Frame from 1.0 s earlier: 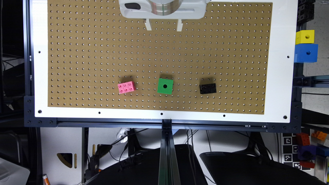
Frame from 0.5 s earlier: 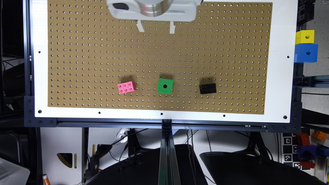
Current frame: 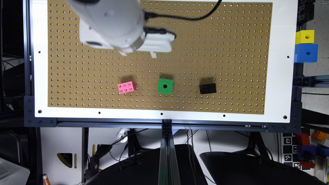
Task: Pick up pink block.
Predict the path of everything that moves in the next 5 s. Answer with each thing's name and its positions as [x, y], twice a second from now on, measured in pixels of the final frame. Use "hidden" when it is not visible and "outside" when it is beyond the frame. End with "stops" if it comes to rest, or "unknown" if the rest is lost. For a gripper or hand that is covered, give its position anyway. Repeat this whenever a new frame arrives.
gripper: [139, 53] [129, 69] [119, 74] [115, 79] [121, 82] [123, 83] [124, 88] stops

